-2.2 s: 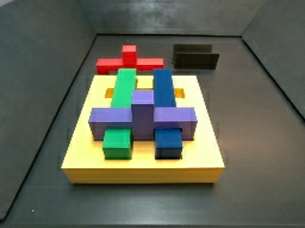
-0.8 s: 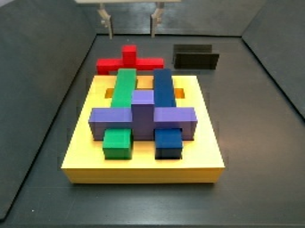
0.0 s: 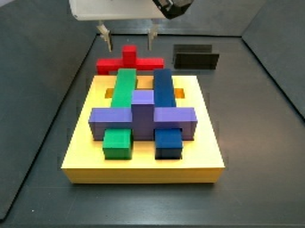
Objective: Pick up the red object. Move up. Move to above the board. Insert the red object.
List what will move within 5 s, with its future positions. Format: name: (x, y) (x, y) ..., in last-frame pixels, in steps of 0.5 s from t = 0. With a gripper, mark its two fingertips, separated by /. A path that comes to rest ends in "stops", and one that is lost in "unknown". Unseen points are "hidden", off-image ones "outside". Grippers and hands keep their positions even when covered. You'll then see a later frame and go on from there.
red three-legged block: (130, 65) (130, 65) (130, 65) (128, 64) (128, 63) (130, 62) (132, 61) (129, 29) (128, 1) (140, 1) (137, 4)
robot gripper: (111, 51)/(150, 50) (110, 56)/(148, 56) (108, 58)/(146, 58) (114, 57)/(140, 57) (120, 55)/(136, 55) (121, 54)/(138, 54) (123, 53)/(140, 53) outside outside outside outside

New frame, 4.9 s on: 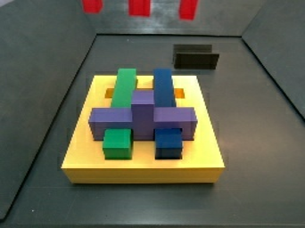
red three-legged block: (140, 3) (136, 24) (140, 49) (149, 54) (144, 58) (143, 65) (142, 72) (143, 72) (143, 72) (145, 71) (144, 69)
robot gripper: outside outside (128, 34)/(151, 34) (137, 40)/(161, 40) (132, 43)/(156, 44) (132, 51)/(155, 52) (132, 59)/(154, 60) (133, 60)/(155, 60) (133, 60)/(155, 60) (135, 58)/(158, 59) (134, 57)/(157, 58)

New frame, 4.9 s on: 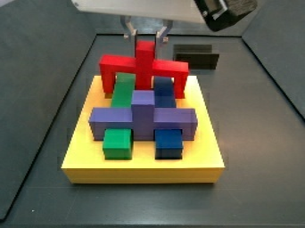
robot gripper: (133, 57)/(157, 58) (135, 59)/(158, 60) (135, 58)/(158, 59) (134, 58)/(157, 59) (134, 58)/(157, 59) (134, 59)/(157, 59) (134, 58)/(157, 59) (134, 58)/(157, 59) (134, 58)/(157, 59) (132, 63)/(155, 63) (134, 60)/(158, 60)

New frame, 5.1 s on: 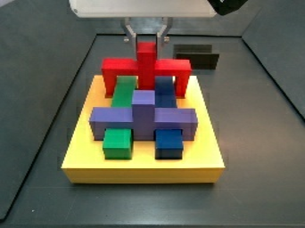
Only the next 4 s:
red three-legged block: (147, 70) (147, 70) (147, 70) (147, 70) (146, 70) (142, 69) (143, 72) (144, 74) (144, 80)
robot gripper: (135, 59)/(159, 59) (136, 58)/(159, 58) (136, 57)/(159, 57) (136, 57)/(159, 57) (134, 56)/(158, 56) (131, 55)/(154, 55) (132, 59)/(155, 60) (133, 61)/(157, 62) (133, 69)/(156, 69)

